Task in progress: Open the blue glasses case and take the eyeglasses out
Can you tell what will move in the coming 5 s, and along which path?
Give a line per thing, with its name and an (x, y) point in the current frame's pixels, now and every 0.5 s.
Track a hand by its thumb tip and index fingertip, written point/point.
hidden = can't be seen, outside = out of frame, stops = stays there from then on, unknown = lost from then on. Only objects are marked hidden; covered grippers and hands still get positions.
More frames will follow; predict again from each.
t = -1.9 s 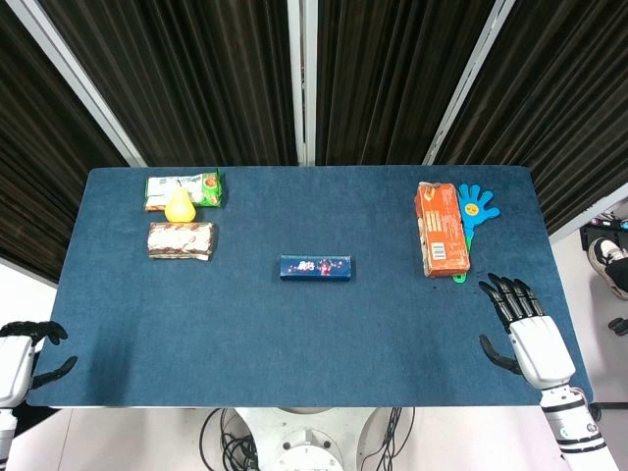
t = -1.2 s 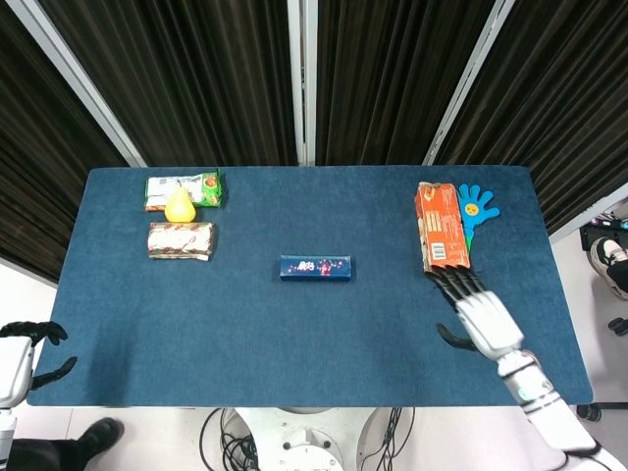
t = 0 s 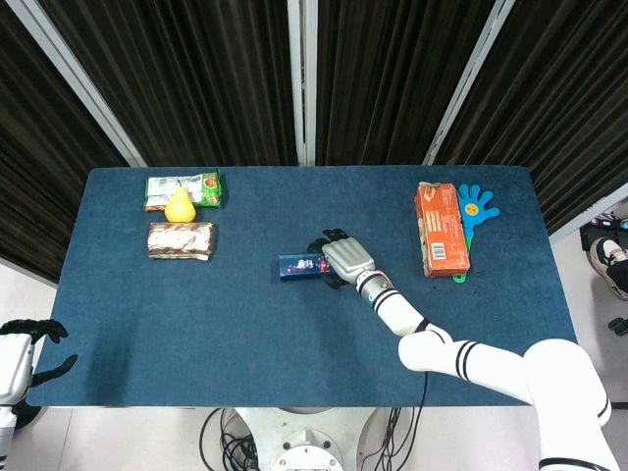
blue glasses case: (314, 266) (315, 267) (320, 271) (323, 273) (323, 272) (329, 295) (328, 330) (328, 330) (342, 346) stops
thin-framed eyeglasses: hidden hidden hidden (326, 287) (326, 287) (322, 304) (308, 331) (308, 331) (333, 329) stops
right robot hand: (323, 274)/(308, 249) (324, 275)/(309, 252) (326, 265)/(310, 244) (329, 264)/(310, 238) (347, 286)/(323, 256) (346, 326)/(318, 299) (313, 339)/(280, 315) (297, 313)/(268, 289) (349, 311)/(324, 286) (343, 325)/(318, 299) (334, 324)/(319, 312)

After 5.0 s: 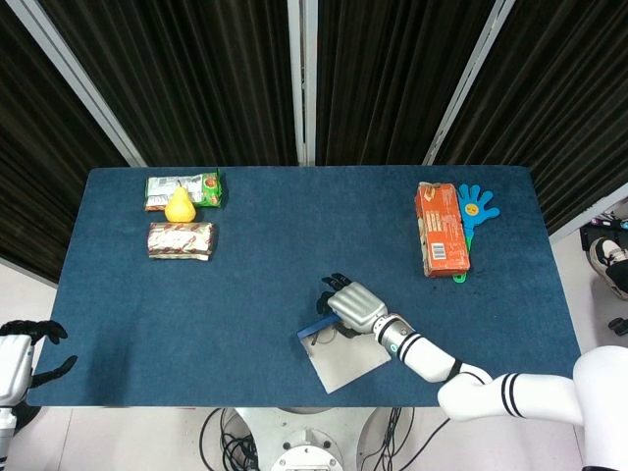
blue glasses case: (343, 348) (344, 346) (336, 311) (329, 292) stops
thin-framed eyeglasses: (335, 330) (336, 329) (330, 296) (326, 282) (331, 294) (335, 305) (336, 307) (336, 307) (332, 310) (319, 324) (293, 354)
right robot hand: (334, 324)/(319, 312) (334, 322)/(321, 312) (329, 291)/(318, 279) (325, 274)/(314, 261) (323, 269)/(314, 256) (320, 270)/(305, 243) (339, 295)/(324, 271) (347, 305)/(336, 292) (339, 308)/(333, 302) (322, 322)/(316, 315) (299, 344)/(287, 331)

